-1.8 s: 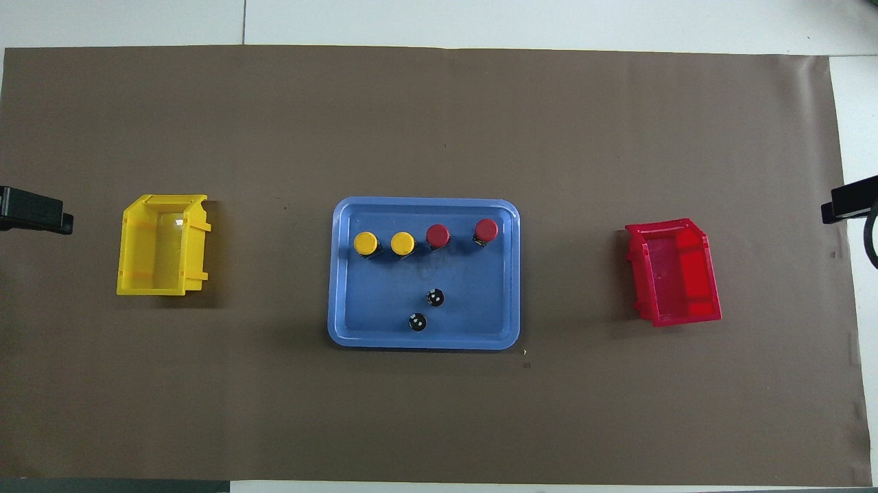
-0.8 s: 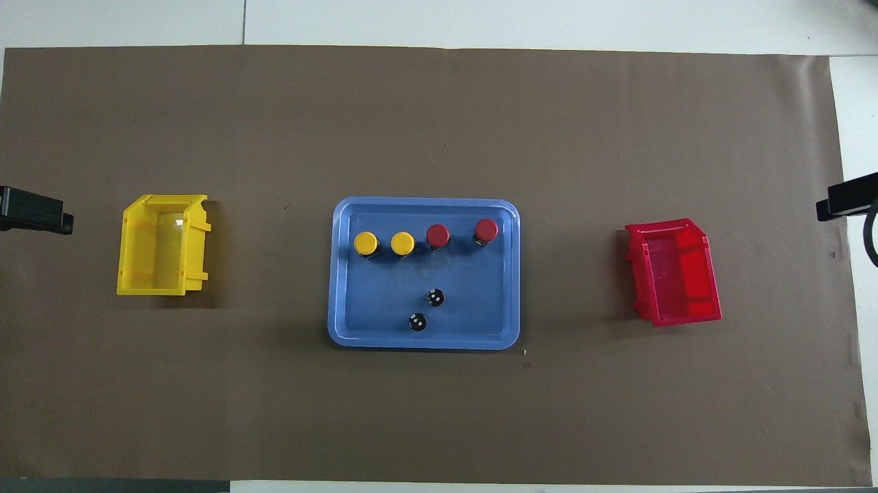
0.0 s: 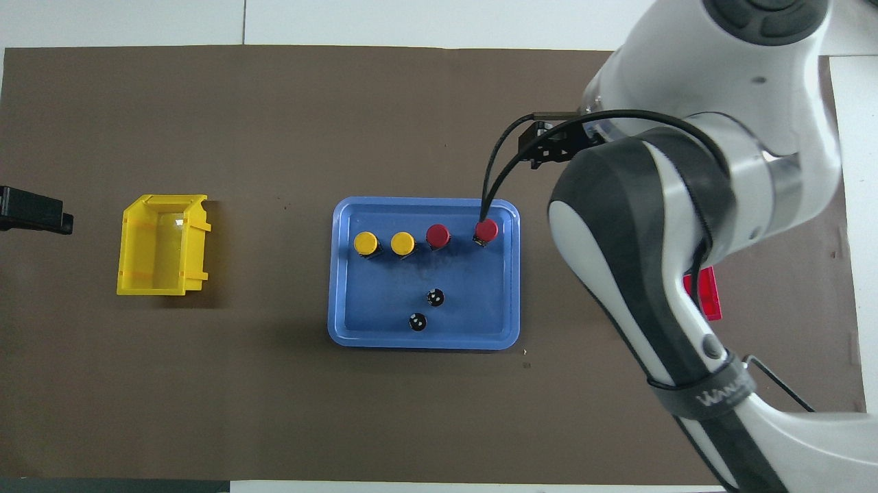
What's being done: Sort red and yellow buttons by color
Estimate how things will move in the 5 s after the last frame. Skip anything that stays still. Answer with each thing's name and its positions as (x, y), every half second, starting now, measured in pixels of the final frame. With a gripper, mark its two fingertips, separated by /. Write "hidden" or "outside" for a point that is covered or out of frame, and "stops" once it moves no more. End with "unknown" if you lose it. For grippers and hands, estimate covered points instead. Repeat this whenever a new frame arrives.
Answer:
red push button: (486, 231) hidden hidden (486, 231) (486, 231) (486, 231) (494, 225) (631, 216) (691, 241) (701, 263) (690, 275)
robot's left gripper: (65, 225)/outside (65, 225)/outside (65, 225)/outside (65, 225)/outside (62, 225)/outside (43, 225)/outside (43, 225)/outside (178, 212)/(118, 220) (327, 223)/(279, 232) (369, 238)/(324, 247) (382, 246)/(338, 255)
robot's right gripper: (607, 163)/(539, 161) (510, 194)/(456, 193) (507, 209)/(459, 209) (506, 218)/(463, 218) (506, 223)/(466, 223) (503, 226)/(470, 226) (499, 222)/(477, 222) (627, 201)/(601, 204) (707, 234)/(683, 239) (704, 248)/(681, 253) (693, 263)/(671, 267)

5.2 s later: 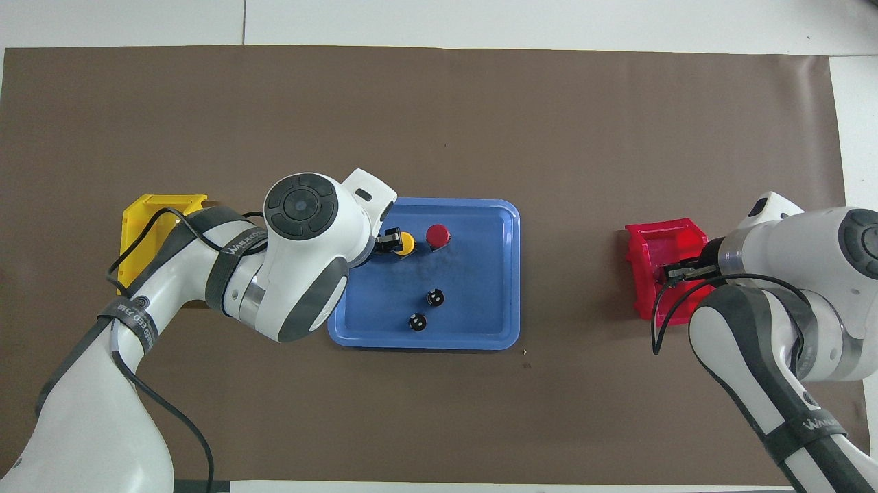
yellow push button: hidden (366, 244) (366, 244) (334, 239) (210, 221) (149, 229) (142, 248) (158, 261) (163, 263) stops
robot's left gripper: (385, 248)/(345, 256) (383, 240)/(349, 247) (376, 240)/(354, 245) (359, 239)/(336, 246) (218, 211)/(191, 213) (139, 224)/(114, 223) (146, 245)/(122, 244) (166, 262)/(144, 261) (167, 264)/(145, 263) (168, 265)/(143, 263) (160, 259)/(133, 258)
robot's right gripper: (688, 266)/(666, 271) (684, 275)/(663, 280) (685, 276)/(662, 282) (694, 268)/(662, 276) (708, 239)/(673, 248) (551, 198)/(506, 201) (470, 205)/(428, 206) (450, 215)/(412, 219) (456, 222)/(419, 226) (455, 223)/(420, 227) (452, 227)/(426, 230)

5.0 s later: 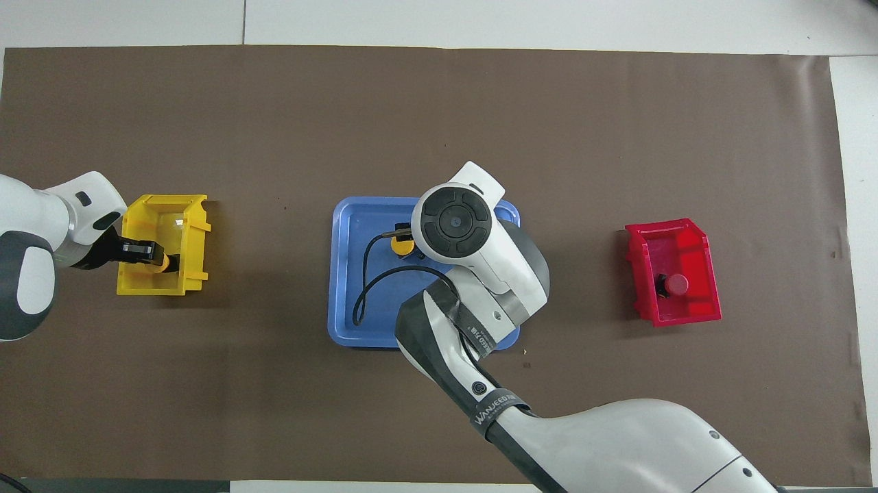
red push button: hidden hidden (601, 203) (697, 224) (689, 241) (676, 252) stops
yellow push button: (402, 244) (402, 244) (402, 244) (402, 244) (402, 244) hidden hidden hidden (105, 198) (119, 206) (143, 215)
robot's left gripper: (160, 259)/(132, 257) (150, 257)/(119, 256) (162, 244)/(98, 245) (387, 251)/(334, 266) (412, 229)/(367, 245) (422, 238)/(384, 252) (411, 243)/(391, 251) (272, 199)/(246, 206) (110, 194)/(82, 196) (134, 204)/(109, 205) (149, 213)/(125, 214)
robot's right gripper: (452, 227)/(426, 230) (458, 223)/(435, 225) (616, 188)/(590, 193) (704, 207)/(679, 213) (695, 223)/(672, 228) (685, 241)/(663, 246) (683, 244)/(662, 249) (687, 242)/(658, 248) (705, 230)/(672, 237) (785, 206)/(718, 216) outside/(809, 213)

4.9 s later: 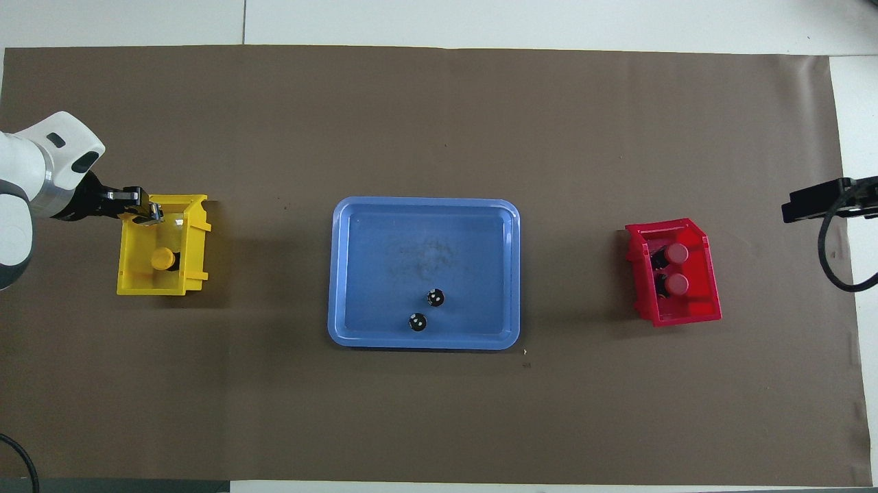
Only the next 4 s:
yellow push button: (140, 214) (153, 221) (160, 228) stops
robot's left gripper: (145, 210)/(120, 212) (157, 220)/(134, 221) (174, 234)/(151, 235) (175, 233)/(152, 234) (173, 232)/(151, 233) (174, 231)/(148, 232) (169, 225)/(141, 227) (135, 209)/(82, 210) (60, 222)/outside
robot's right gripper: (866, 208)/(790, 212) outside/(813, 213) stops

